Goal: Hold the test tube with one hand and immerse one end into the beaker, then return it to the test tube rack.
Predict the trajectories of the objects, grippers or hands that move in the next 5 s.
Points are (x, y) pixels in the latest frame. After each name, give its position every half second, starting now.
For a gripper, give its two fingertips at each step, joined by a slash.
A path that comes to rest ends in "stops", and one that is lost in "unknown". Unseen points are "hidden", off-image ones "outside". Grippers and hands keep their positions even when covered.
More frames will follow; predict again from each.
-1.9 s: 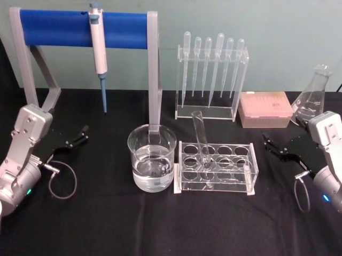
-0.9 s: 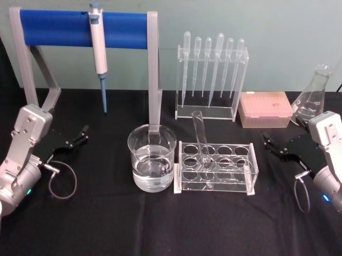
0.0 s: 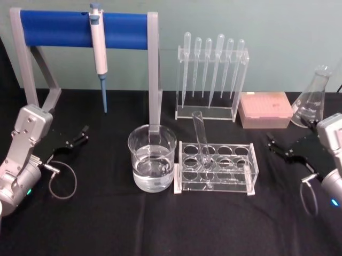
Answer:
glass test tube: (203, 151) (203, 151) (203, 151) (203, 151) (203, 151) (208, 139) (213, 127) (215, 119) stops
robot's right gripper: (270, 137)/(301, 120) (252, 152)/(283, 129) (205, 151)/(231, 126) (186, 147)/(210, 123) (184, 144)/(203, 125) (190, 137)/(197, 129) (201, 119)/(208, 114) (205, 102)/(212, 98) stops

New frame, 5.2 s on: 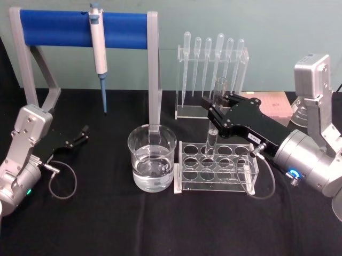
glass test tube: (215, 118) (215, 118) (215, 118) (215, 118) (215, 118) (204, 114) (184, 108) (165, 102) (156, 108) (155, 121) (154, 135)
robot's right gripper: (205, 103)/(212, 98) (205, 103)/(212, 98) (205, 103)/(212, 98) (205, 103)/(212, 98) (205, 103)/(212, 98) (205, 103)/(212, 98) (205, 98)/(212, 93) (165, 77)/(172, 71) (134, 99)/(141, 93) (139, 118)/(145, 113) (141, 126)/(148, 121)

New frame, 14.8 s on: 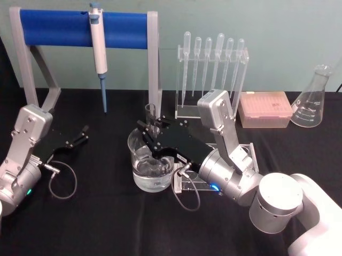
glass test tube: (153, 141) (153, 141) (153, 141) (153, 141) (153, 141) (153, 132) (162, 84) (209, 98) (219, 122) (214, 131) (208, 138)
robot's right gripper: (141, 126)/(147, 121) (141, 126)/(147, 121) (141, 126)/(147, 121) (141, 126)/(147, 121) (141, 126)/(147, 121) (139, 118)/(146, 112) (150, 66)/(158, 61) (203, 75)/(211, 70) (210, 109)/(218, 105) (204, 117)/(211, 112) (199, 123)/(206, 118)

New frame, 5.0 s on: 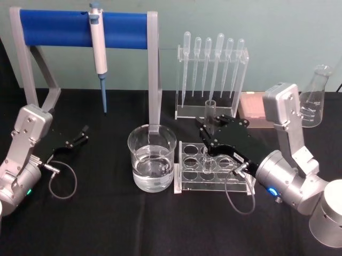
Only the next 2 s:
glass test tube: (208, 138) (205, 147) stops
robot's right gripper: (199, 123)/(206, 118) (193, 131)/(200, 126) (189, 138)/(205, 126) (232, 154)/(262, 136) (282, 142)/(318, 134)

